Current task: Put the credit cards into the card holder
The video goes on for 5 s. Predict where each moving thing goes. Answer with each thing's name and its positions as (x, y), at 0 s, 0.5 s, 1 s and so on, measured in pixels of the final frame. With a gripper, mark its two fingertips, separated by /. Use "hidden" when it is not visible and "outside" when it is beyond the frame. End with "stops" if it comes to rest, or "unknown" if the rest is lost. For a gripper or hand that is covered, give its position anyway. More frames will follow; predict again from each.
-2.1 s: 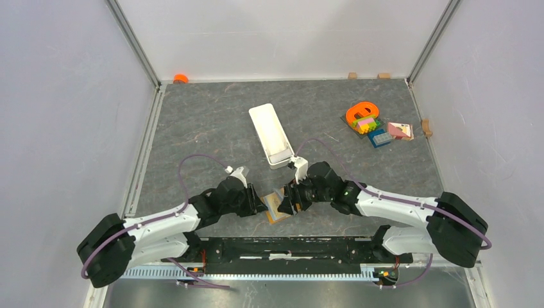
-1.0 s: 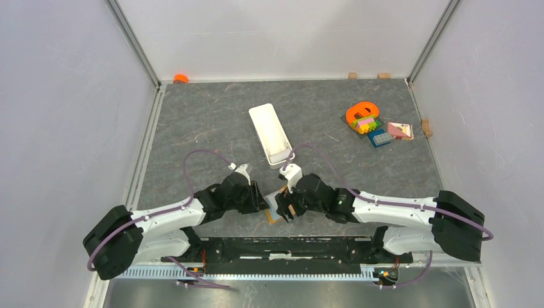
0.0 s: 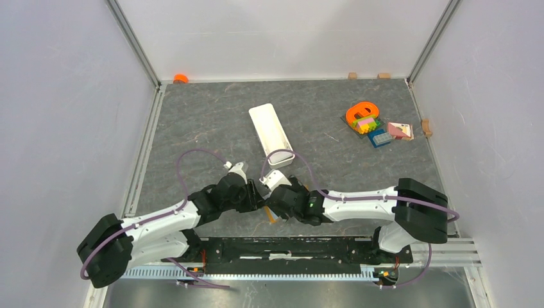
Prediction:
orange card holder: (285, 203) (290, 189) (289, 188) (290, 188) (281, 195) stops
robot's left gripper: (259, 204)/(266, 203) (258, 204)/(265, 203) (258, 204)/(265, 203) (258, 204)/(265, 203) (258, 204)/(265, 203) (257, 204)/(265, 203) (256, 166)/(277, 168) (272, 149)/(288, 161) (277, 147)/(290, 158) (280, 153)/(292, 163) (279, 157)/(292, 169)
robot's right gripper: (281, 207)/(296, 192) (295, 194)/(313, 182) (298, 181)/(316, 171) (297, 175)/(309, 168) (301, 188)/(301, 188) (301, 190)/(311, 187) (297, 162)/(317, 154) (317, 159)/(338, 151) stops

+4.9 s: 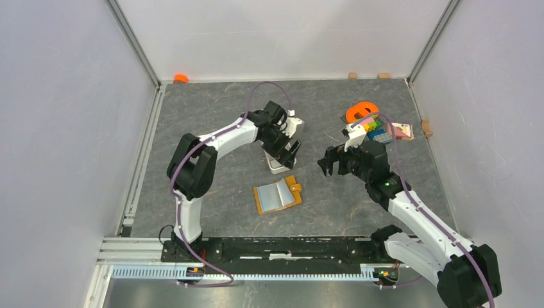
white rectangular tray: (272, 140) (273, 140) (273, 140) (274, 141) (275, 142) (275, 145) (275, 146) (275, 146) stops
robot's left gripper: (279, 157)/(292, 168) (278, 159)/(291, 172) (277, 158)/(290, 171) (277, 160)/(290, 174) (279, 162)/(292, 176) (279, 164)/(289, 175) (281, 166)/(287, 173) (281, 166)/(287, 173) (281, 168)/(286, 175) stops

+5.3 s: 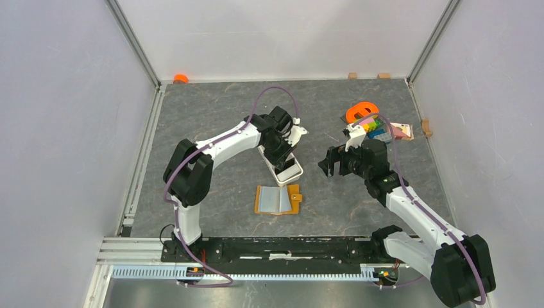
black credit card: (286, 166) (281, 145) (285, 157) (291, 167) (289, 173) (284, 198) (285, 203) (286, 203) (286, 203) (286, 202) (284, 199)
robot's left gripper: (282, 169)/(282, 169) (278, 149)/(278, 149) (283, 162)/(283, 162) (290, 173)/(290, 173) (269, 177)/(279, 179) (251, 202)/(265, 200) (250, 206)/(264, 205) (257, 200)/(268, 199) stops
robot's right gripper: (319, 163)/(338, 156) (319, 160)/(337, 151) (307, 167)/(314, 160) (292, 172)/(292, 170) (291, 177)/(291, 177) (285, 206)/(285, 206) (286, 208)/(286, 208) (286, 206)/(286, 206) (288, 208)/(288, 208) (287, 206)/(287, 206) (285, 202)/(285, 202)

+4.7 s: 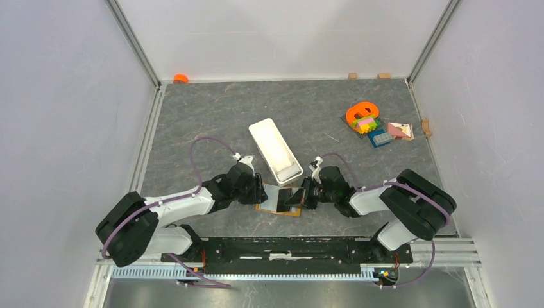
robot's left gripper: (258, 197)/(266, 197) (258, 197)/(266, 197) (259, 197)/(266, 197) (261, 200)/(268, 200) (256, 205)/(267, 205) (259, 207)/(270, 207) (268, 206)/(274, 205) (268, 206)/(274, 205) (263, 205)/(272, 203) (260, 208)/(270, 207) (266, 209)/(274, 208)
robot's right gripper: (286, 203)/(286, 203) (286, 202)/(286, 202) (284, 202)/(284, 202) (281, 203)/(281, 203) (291, 199)/(295, 200) (289, 190)/(301, 188) (288, 201)/(297, 198) (278, 205)/(286, 202) (283, 190)/(299, 182) (305, 192)/(318, 188) (308, 191)/(308, 191)

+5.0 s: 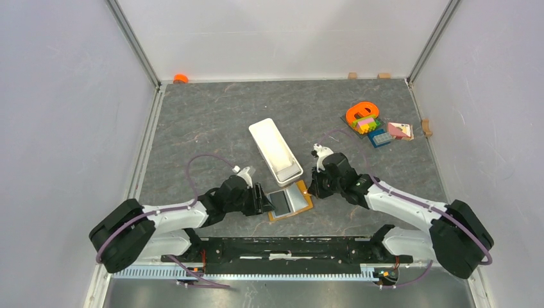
orange card holder: (288, 201) (301, 199) (306, 204) (307, 203) (309, 202) (308, 201) (306, 198) (305, 198) (303, 197) (304, 189) (321, 171)
black credit card: (279, 203) (296, 200) hidden hidden hidden hidden hidden hidden hidden hidden hidden
robot's left gripper: (267, 209)/(275, 208) (293, 209)/(300, 209) (281, 208)/(290, 209) (273, 207)/(286, 206) (283, 203)/(296, 203) (289, 198)/(301, 198) (293, 199)/(304, 199) (296, 199)/(304, 199) (292, 203)/(296, 203) (290, 203)/(296, 203) (272, 195)/(284, 196)
robot's right gripper: (309, 190)/(309, 190) (310, 188)/(310, 188) (305, 205)/(305, 205) (295, 207)/(305, 201) (320, 190)/(330, 187) (315, 204)/(321, 203) (312, 205)/(317, 205) (311, 205)/(316, 205) (307, 204)/(312, 204) (306, 201)/(306, 201) (331, 176)/(331, 176)

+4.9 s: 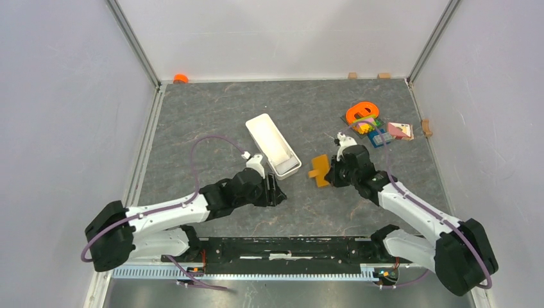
orange card holder: (321, 171) hidden hidden (325, 183) (321, 190) (315, 193) (308, 196) (306, 203) (300, 202) (296, 203) (292, 205)
robot's left gripper: (273, 195)/(285, 196) (265, 198)/(278, 199) (261, 201)/(273, 201) (258, 200)/(270, 200) (251, 198)/(264, 197) (245, 199)/(259, 196) (237, 198)/(253, 195) (253, 207)/(267, 205) (261, 207)/(275, 206) (263, 209)/(277, 208) (267, 202)/(282, 205)
robot's right gripper: (327, 178)/(327, 178) (341, 191)/(341, 191) (314, 202)/(314, 202) (337, 185)/(337, 185) (322, 199)/(322, 199) (308, 208)/(312, 204) (293, 210)/(306, 198) (314, 201)/(332, 192) (308, 206)/(312, 204) (295, 216)/(299, 213) (306, 200)/(316, 197)

